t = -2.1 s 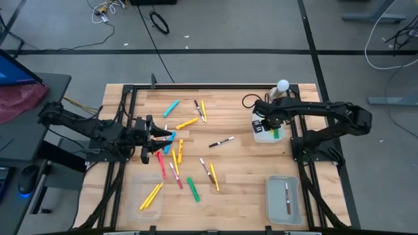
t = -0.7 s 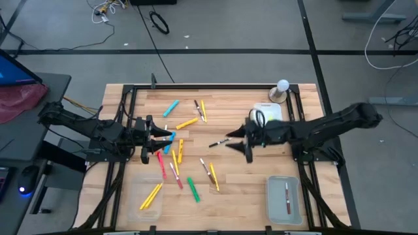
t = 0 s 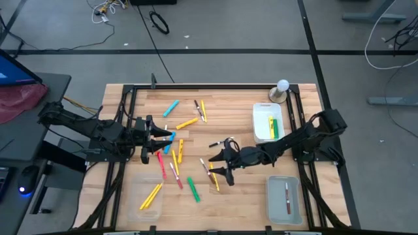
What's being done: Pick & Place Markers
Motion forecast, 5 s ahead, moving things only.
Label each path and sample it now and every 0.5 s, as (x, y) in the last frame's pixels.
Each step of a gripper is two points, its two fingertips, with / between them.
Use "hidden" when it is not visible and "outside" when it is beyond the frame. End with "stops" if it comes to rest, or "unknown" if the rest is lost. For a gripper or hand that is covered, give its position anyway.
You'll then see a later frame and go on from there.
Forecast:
blue highlighter: (169, 142) (169, 142) (169, 142) (169, 142) hidden hidden (173, 142) (181, 143) (193, 146) (201, 150) (202, 152)
robot's left gripper: (173, 134)/(173, 142) (175, 135)/(175, 143) (177, 141)/(179, 148) (164, 139)/(170, 145) (168, 137)/(174, 141) (169, 137)/(175, 141) (173, 139)/(176, 141) (181, 136)/(183, 137) (199, 141)/(200, 144) (207, 147)/(207, 150) (207, 149)/(207, 152)
robot's right gripper: (209, 170)/(209, 161) (208, 168)/(208, 158) (208, 168)/(208, 158) (207, 165)/(208, 156) (207, 165)/(208, 156) (207, 165)/(208, 156) (207, 165)/(208, 156) (207, 165)/(208, 156) (209, 164)/(211, 155) (203, 167)/(204, 157) (195, 163)/(196, 153)

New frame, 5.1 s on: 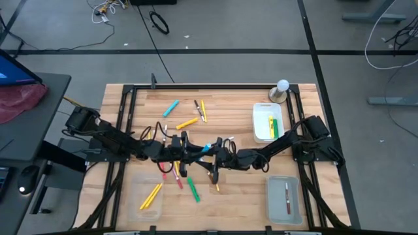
blue highlighter: (202, 152) (202, 154) hidden hidden (267, 129) stops
black and white marker: (221, 142) (221, 142) (221, 142) (221, 142) (221, 142) (221, 142) (221, 142) (221, 142) (221, 142) hidden (239, 176)
robot's left gripper: (206, 149)/(207, 153) (206, 148)/(207, 156) (205, 151)/(206, 161) (205, 152)/(206, 161) (205, 152)/(206, 161) (205, 152)/(206, 161) (205, 152)/(206, 161) (205, 152)/(206, 161) (204, 152)/(205, 161) (204, 153)/(205, 162) (203, 156)/(204, 165)
robot's right gripper: (195, 161)/(196, 152) (203, 154)/(204, 152) (259, 126)/(261, 125) (266, 129)/(268, 129) (267, 133)/(270, 132) (263, 126)/(267, 125) (240, 116)/(242, 114) (220, 140)/(221, 136) (221, 145)/(220, 138) (223, 144)/(223, 143) (241, 179)/(241, 179)

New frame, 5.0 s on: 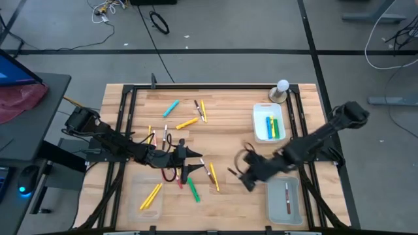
black and white marker: (239, 176) hidden hidden hidden (275, 197) (279, 198) (283, 198) stops
thin yellow pen: (214, 177) (214, 177) (214, 177) (214, 177) (214, 177) (214, 177) (214, 177) (215, 176) (220, 172) (222, 172) (225, 165)
robot's left gripper: (203, 156)/(204, 165) (202, 156)/(204, 165) (202, 156)/(204, 165) (202, 156)/(204, 165) (202, 156)/(204, 165) (201, 156)/(203, 165) (192, 152)/(195, 160) stops
robot's right gripper: (241, 179)/(241, 179) (292, 204)/(292, 204) (292, 191)/(293, 191) (282, 191)/(287, 190) (273, 198)/(277, 197) (227, 175)/(229, 169) (213, 166)/(217, 159) (211, 168)/(215, 161) (216, 161)/(218, 155) (219, 173)/(223, 164) (227, 166)/(228, 163)

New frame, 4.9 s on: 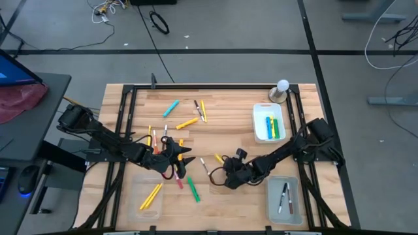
thin yellow pen: (225, 165) (226, 162) (212, 164) (208, 167) (204, 170) (155, 170) (151, 187) (149, 189) stops
robot's left gripper: (192, 150)/(195, 157) (194, 154)/(196, 162) (203, 163)/(202, 174) (206, 164)/(204, 176) (202, 172)/(202, 175) (168, 177)/(168, 179) (153, 180)/(154, 182) (151, 181)/(153, 183) (148, 182)/(152, 185) (147, 185)/(151, 193) (176, 146)/(182, 153)
robot's right gripper: (227, 167)/(228, 163) (225, 162)/(226, 161) (207, 171)/(207, 170) (205, 171)/(205, 170) (205, 173)/(205, 170) (207, 168)/(208, 161) (206, 166)/(207, 160) (206, 166)/(207, 160) (206, 166)/(207, 160) (206, 163)/(207, 157) (204, 160)/(208, 150)

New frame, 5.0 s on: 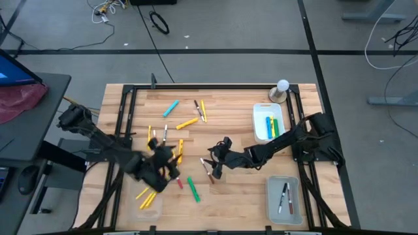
orange-yellow highlighter: (187, 123) hidden hidden hidden (211, 151) (218, 163) (217, 163) (225, 153) (239, 136) (264, 121) (263, 126)
robot's left gripper: (176, 146)/(182, 153) (181, 122)/(188, 130) (184, 122)/(190, 128) (187, 129)/(189, 131) (215, 156)/(215, 159) (217, 160)/(217, 163) (217, 160)/(217, 164) (217, 159)/(218, 164) (207, 150)/(209, 163) stops
robot's right gripper: (204, 160)/(208, 150) (218, 158)/(221, 150) (220, 161)/(223, 154) (220, 162)/(222, 155) (220, 161)/(222, 151) (219, 171)/(219, 160) (220, 168)/(220, 161) (219, 164)/(219, 161) (234, 142)/(235, 140) (267, 119)/(268, 118) (263, 122)/(264, 121)

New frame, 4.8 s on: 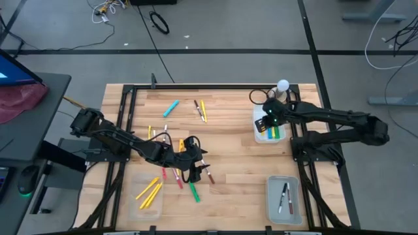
brown and white marker: (207, 170) (207, 170) (207, 170) (207, 170) (207, 170) (207, 170) (207, 170) (209, 170) (219, 165) (271, 180) hidden
robot's left gripper: (207, 152)/(210, 164) (207, 152)/(210, 164) (207, 152)/(210, 164) (199, 150)/(203, 163) (180, 148)/(187, 158) (181, 148)/(188, 158) (182, 148)/(189, 157) (182, 148)/(189, 157) (182, 148)/(189, 158) (185, 149)/(192, 159) (188, 151)/(195, 160)
robot's right gripper: (262, 122)/(264, 121) (261, 122)/(264, 121) (256, 112)/(261, 110) (230, 137)/(231, 133) (215, 172)/(215, 168) (207, 178)/(207, 173) (206, 177)/(208, 166) (209, 171)/(209, 167) (218, 167)/(218, 166) (273, 179)/(272, 178) (289, 186)/(288, 185)

